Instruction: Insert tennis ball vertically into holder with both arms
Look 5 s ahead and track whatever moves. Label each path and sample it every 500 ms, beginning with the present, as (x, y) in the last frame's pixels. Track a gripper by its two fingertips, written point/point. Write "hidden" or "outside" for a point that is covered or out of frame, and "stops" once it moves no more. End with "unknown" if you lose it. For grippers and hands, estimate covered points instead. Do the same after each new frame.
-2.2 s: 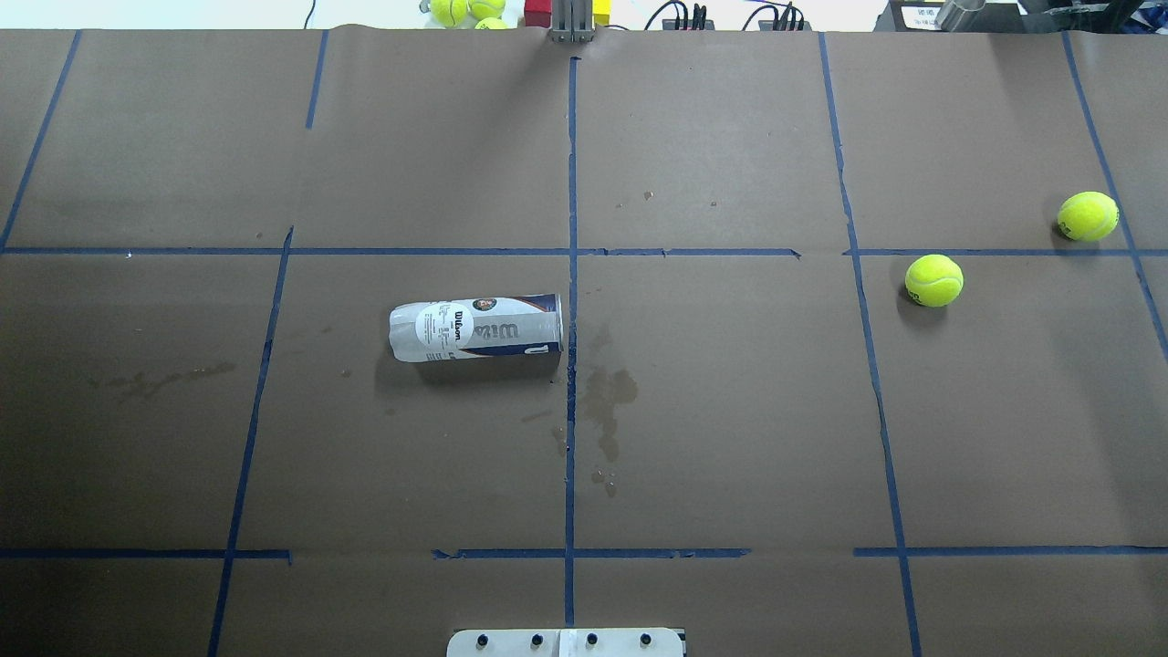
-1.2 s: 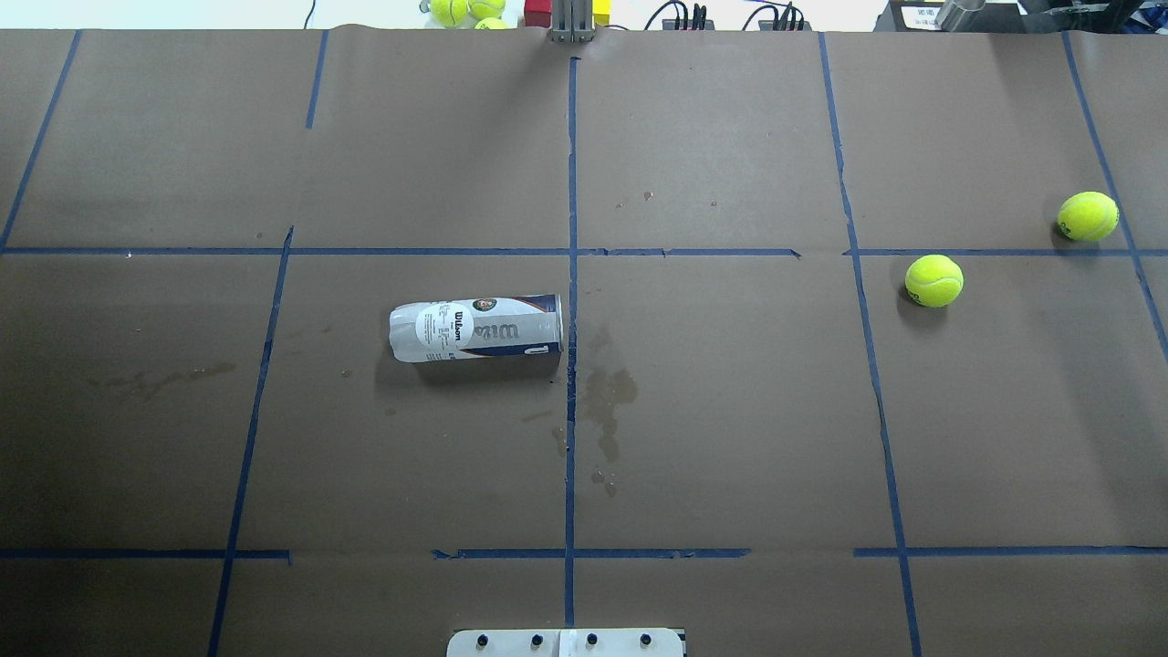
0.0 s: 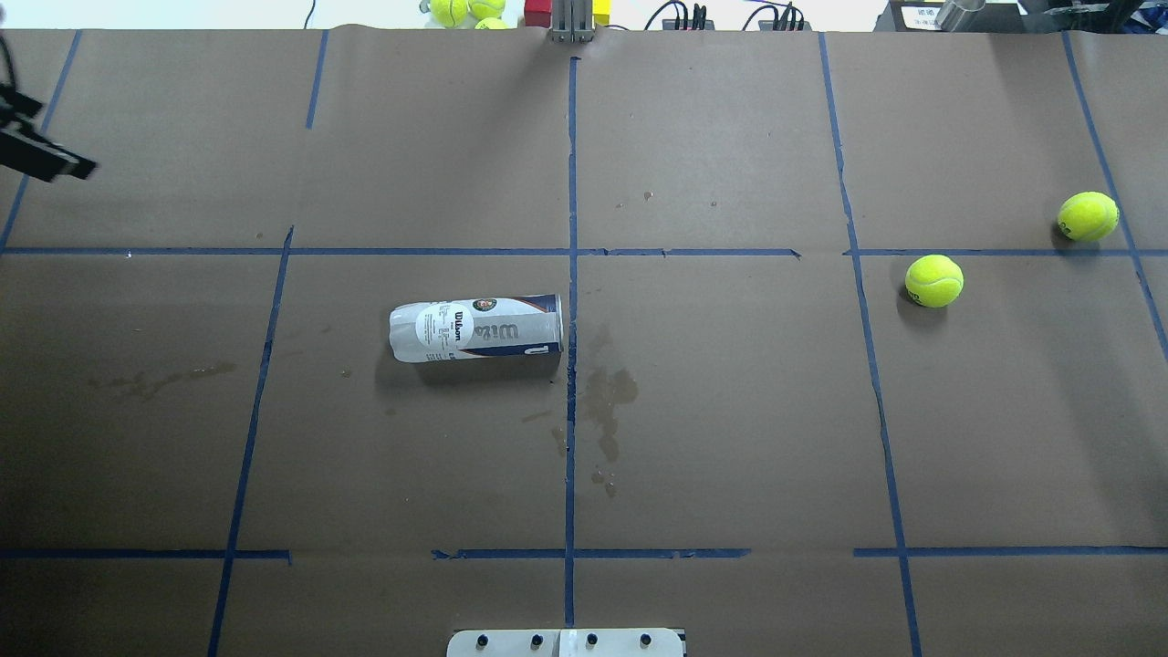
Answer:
robot's left gripper: (42, 114)/(90, 169) (280, 133)/(309, 201) (446, 191)/(466, 265) (514, 213)/(534, 281) (535, 269)/(549, 337) (531, 270)/(542, 337) (532, 276)/(542, 342) (540, 281)/(549, 346) (541, 284)/(550, 349) stops

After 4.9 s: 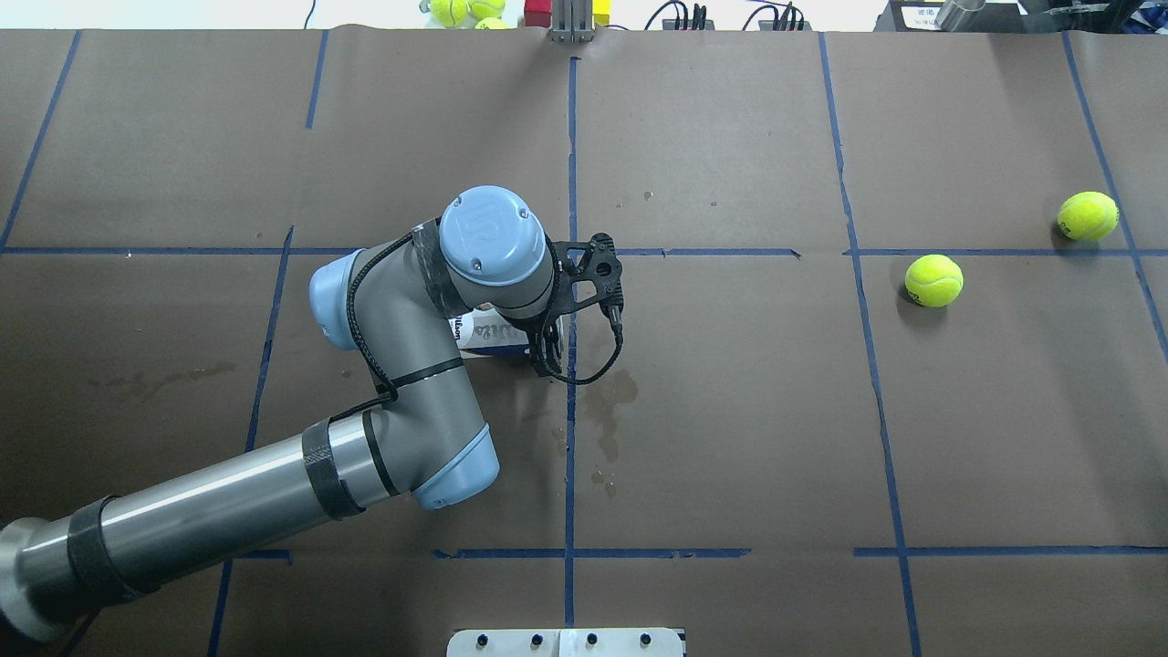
Wilson tennis ball can: (476, 328) (476, 328) (476, 328) (500, 317) (537, 300) (583, 283) (617, 259) (597, 264) (568, 270) (559, 298) (566, 318)
robot's left gripper: (542, 290)/(551, 354) (542, 294)/(550, 356) (542, 298)/(550, 352) (558, 289)/(565, 338) (601, 252)/(616, 306) (638, 223)/(665, 279) (656, 194)/(684, 255) (623, 202)/(644, 267) (586, 214)/(604, 275) (570, 246)/(585, 302) (583, 290)/(599, 346)

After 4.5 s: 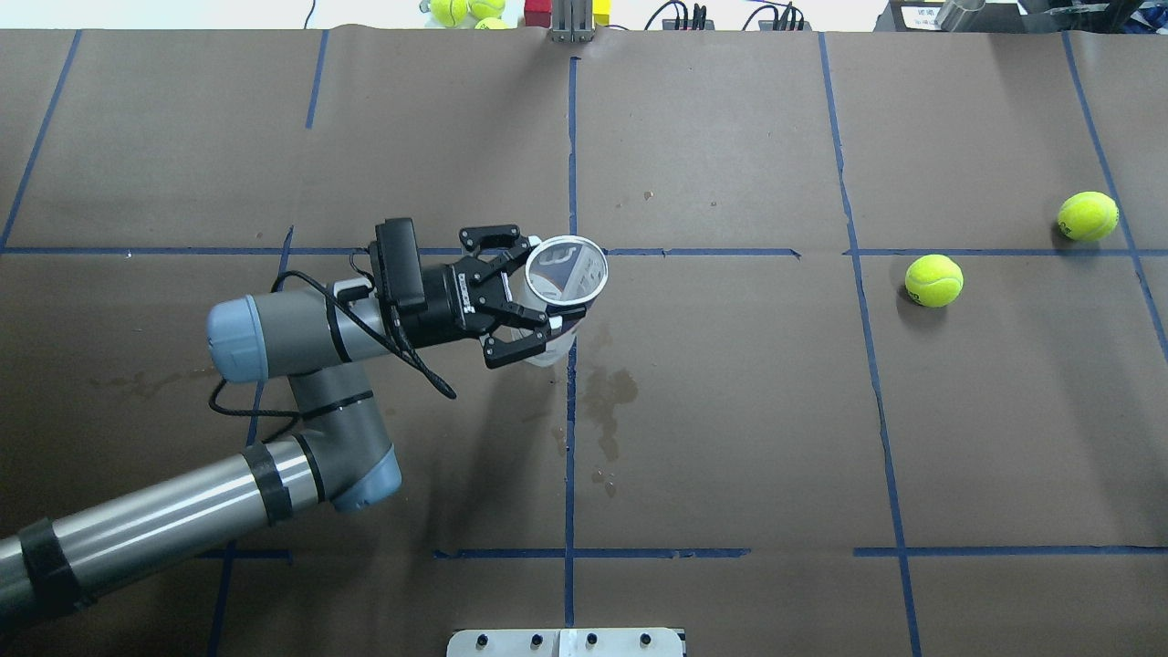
Wilson tennis ball can: (558, 301) (567, 320) (575, 339) stops
robot's left gripper: (572, 251)/(587, 307) (583, 291)/(599, 346) stops
robot's right gripper: outside outside outside (1083, 184)/(1148, 169) (1008, 204)/(1074, 186) (961, 224)/(1026, 204) (941, 239)/(1003, 220) (925, 259)/(986, 239) (911, 273)/(968, 252) (901, 283)/(955, 262) (898, 294)/(952, 272)

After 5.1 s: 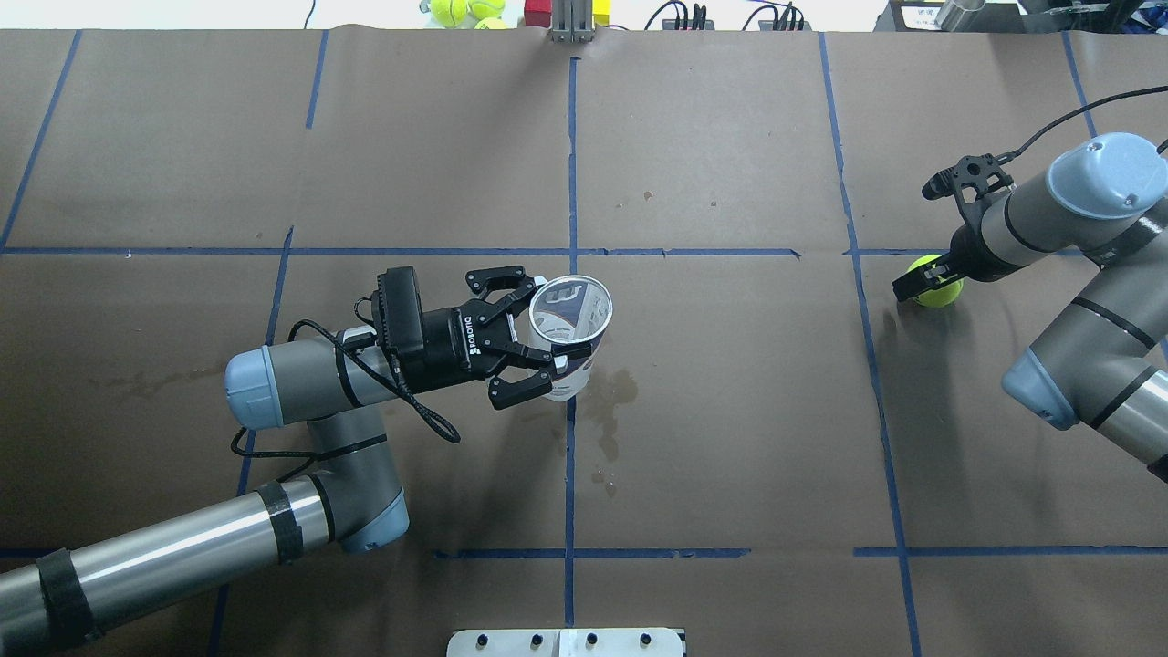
yellow tennis ball: (933, 279) (924, 271) (881, 246) (794, 222) (664, 234) (590, 268) (584, 272) (580, 282) (577, 305) stops
robot's right gripper: (898, 295)/(952, 273) (899, 287)/(938, 271) (883, 263)/(928, 248) (754, 218)/(810, 218) (613, 231)/(677, 242) (546, 269)/(613, 279) (545, 269)/(611, 279) (545, 273)/(610, 282) (533, 282)/(620, 292) (529, 284)/(623, 294) (625, 227)/(715, 226)

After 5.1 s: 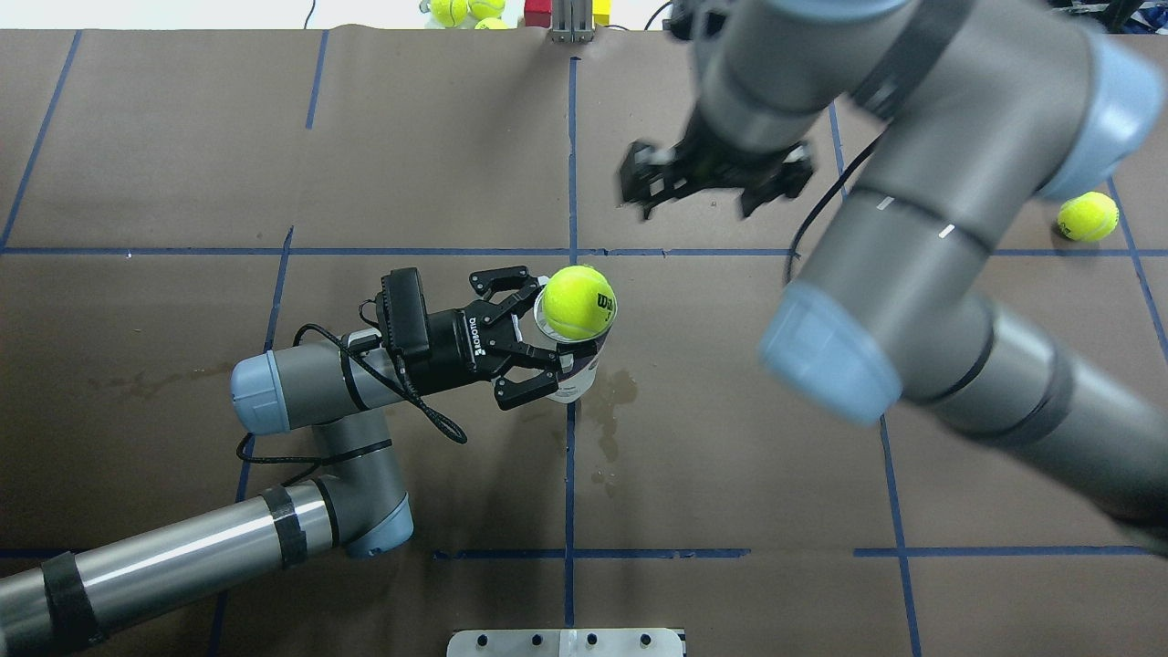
Wilson tennis ball can: (575, 339) (570, 329) (565, 319) (561, 310) stops
yellow tennis ball: (579, 301) (572, 286) (566, 271) (561, 258) stops
robot's left gripper: (581, 288)/(598, 343) (579, 284)/(596, 339) (576, 278)/(594, 332) (564, 245)/(585, 295) stops
robot's right gripper: (647, 215)/(737, 212) (860, 116)/(941, 100) (977, 94)/(1045, 71) (1042, 79)/(1097, 56) (1095, 131)/(1142, 104) (1119, 185)/(1166, 156) (1095, 215)/(1141, 184) (1082, 233)/(1127, 201) (1079, 241)/(1123, 208) stops

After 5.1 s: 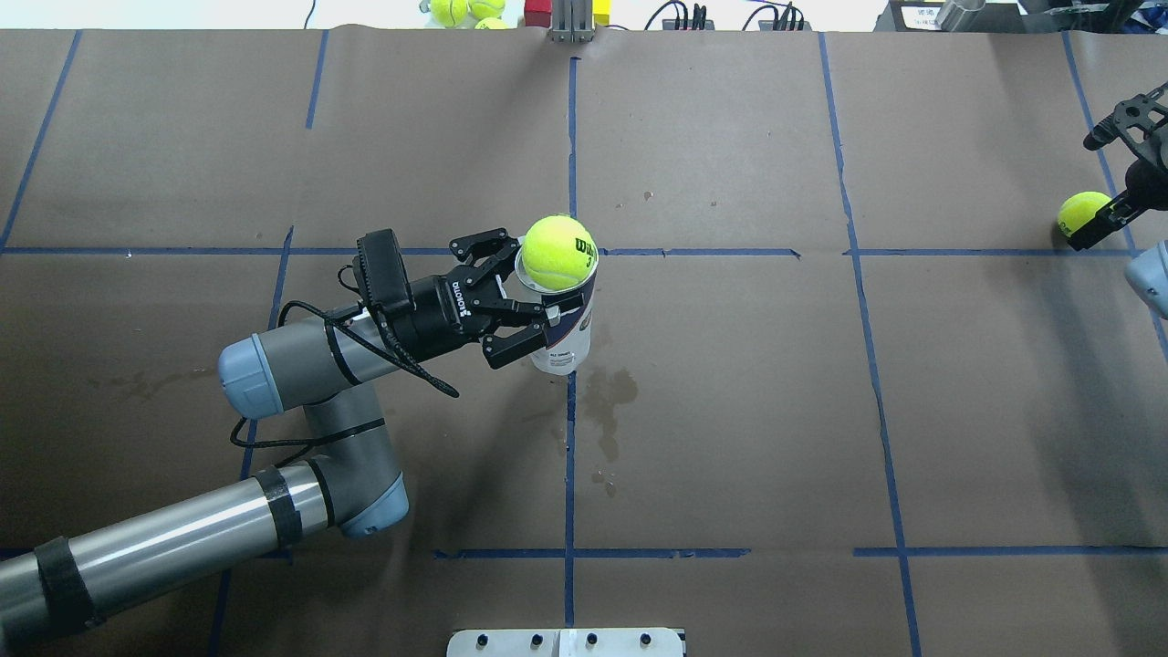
yellow tennis ball: (1088, 217) (1088, 217) (1086, 213) (1084, 208) (1081, 188) (1075, 134) (1037, 111) (897, 142) (765, 179) (678, 220) (639, 223)
robot's right gripper: (1075, 245)/(1119, 210) (1074, 244)/(1119, 210) (1074, 244)/(1119, 210) (1076, 242)/(1108, 217) (1071, 216)/(1102, 193) (1062, 163)/(1098, 142) (1008, 140)/(1056, 126) (861, 153)/(919, 151) (711, 202)/(775, 207) (637, 240)/(704, 245) (583, 236)/(651, 242)

